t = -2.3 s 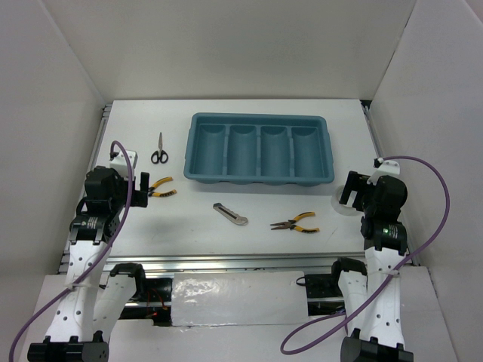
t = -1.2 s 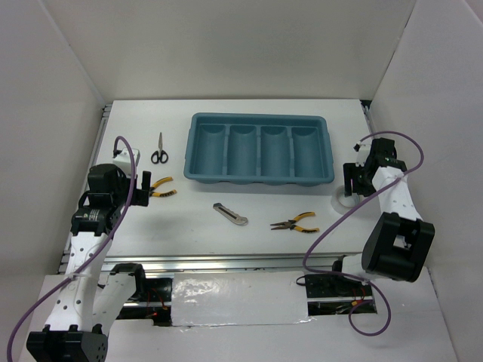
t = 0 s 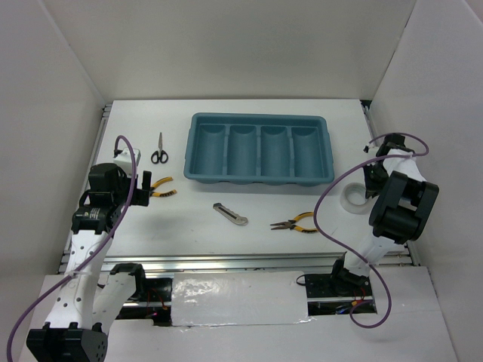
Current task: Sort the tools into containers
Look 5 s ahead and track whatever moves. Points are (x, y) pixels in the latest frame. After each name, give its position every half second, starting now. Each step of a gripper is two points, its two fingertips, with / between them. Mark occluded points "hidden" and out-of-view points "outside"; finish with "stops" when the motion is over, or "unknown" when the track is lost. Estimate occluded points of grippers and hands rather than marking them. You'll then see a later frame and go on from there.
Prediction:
roll of grey tape: (355, 198) (380, 144) (332, 133) (312, 129) (309, 135) stops
small yellow-handled pliers: (296, 223) (296, 223) (296, 223) (296, 223) (296, 223) (296, 223) (296, 223) (295, 224) (292, 225) (275, 218) (274, 193)
robot's left gripper: (118, 185)/(146, 190) (118, 185)/(146, 189) (116, 185)/(144, 189) (115, 186)/(143, 190) (130, 183)/(155, 194) (149, 179)/(168, 196) (144, 181)/(165, 197) (144, 182)/(165, 198) (144, 184)/(165, 200) (144, 183)/(166, 198) (142, 178)/(165, 190)
robot's right gripper: (369, 197)/(369, 197) (397, 143)/(399, 143) (347, 126)/(349, 125) (323, 120)/(329, 116) (315, 128)/(330, 118) (308, 208)/(313, 202) (298, 238)/(302, 228) (297, 235)/(301, 226) (301, 233)/(302, 232) (282, 226)/(283, 225) (266, 133)/(268, 132)

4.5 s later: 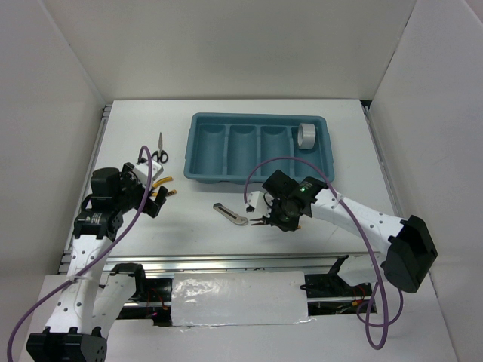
small yellow-handled pliers: (275, 220) (275, 196) (274, 171) (274, 159) stops
yellow and black long-nose pliers: (154, 189) (154, 189) (154, 189) (154, 189) (154, 189) (154, 189) (154, 189) (153, 189) (153, 181) (161, 150) (197, 128)
robot's left gripper: (144, 183)/(166, 198) (143, 179)/(166, 191) (133, 170)/(157, 177) (128, 175)/(148, 180) (131, 176)/(143, 182) (148, 174)/(156, 179) (156, 175)/(162, 179) (157, 178)/(163, 183) (155, 183)/(155, 184) (131, 127)/(132, 129) (220, 120)/(220, 122)
robot's right gripper: (284, 228)/(284, 227) (265, 134)/(266, 133) (267, 157)/(271, 156) (265, 157)/(277, 154) (273, 158)/(285, 155) (284, 164)/(295, 162) (286, 168)/(297, 166) (287, 168)/(297, 166) (287, 167)/(298, 166) (293, 165)/(304, 164) (305, 175)/(316, 175)

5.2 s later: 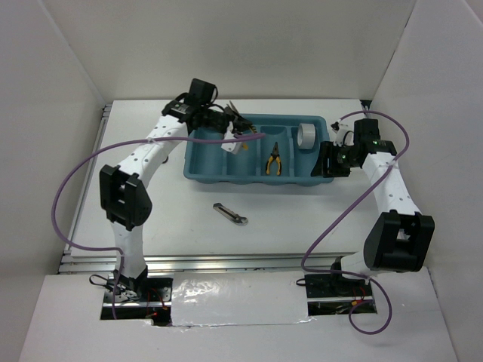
yellow and black long-nose pliers: (240, 125) (273, 145) (277, 161) stops
black-handled scissors: (160, 150) (160, 150) (160, 150) (160, 150) (160, 150) (160, 150) (158, 150) (158, 148) (177, 144) (198, 140) (214, 141)
robot's left gripper: (251, 126)/(250, 127) (280, 146)/(280, 147) (285, 136)/(280, 146) (191, 61)/(196, 68) (141, 169)/(149, 168) (149, 155)/(161, 154) (154, 159)/(164, 158) (154, 155)/(161, 154) (153, 155)/(157, 154) (197, 120)/(202, 121) (206, 145)/(215, 146)
robot's right gripper: (312, 174)/(324, 175) (323, 172)/(334, 174) (324, 172)/(335, 175) (323, 168)/(334, 170) (317, 170)/(328, 172) (318, 171)/(329, 172) (318, 171)/(329, 172) (317, 171)/(329, 173) (317, 171)/(328, 173) (313, 172)/(324, 173) (287, 170)/(306, 165)

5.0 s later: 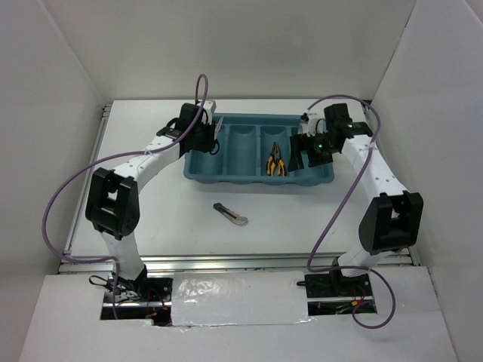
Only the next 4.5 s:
black-handled scissors: (215, 139) (207, 156) stops
grey utility knife: (230, 214) (230, 214) (230, 214) (230, 214) (228, 212) (207, 207) (223, 162) (238, 147) (243, 155) (244, 159)
robot's left gripper: (207, 144)/(214, 145) (186, 128)/(204, 128) (132, 118)/(155, 115) (130, 129)/(154, 127) (129, 132)/(152, 129) (124, 132)/(148, 129) (122, 132)/(147, 129) (118, 137)/(144, 133) (117, 145)/(142, 143) (109, 159)/(133, 158)
robot's right gripper: (289, 170)/(308, 166) (254, 186)/(269, 175) (235, 224)/(247, 207) (233, 225)/(243, 210) (232, 221)/(236, 215) (213, 217)/(215, 209) (228, 146)/(236, 143) (233, 153)/(241, 151) (231, 147)/(254, 142) (346, 155)/(372, 158)

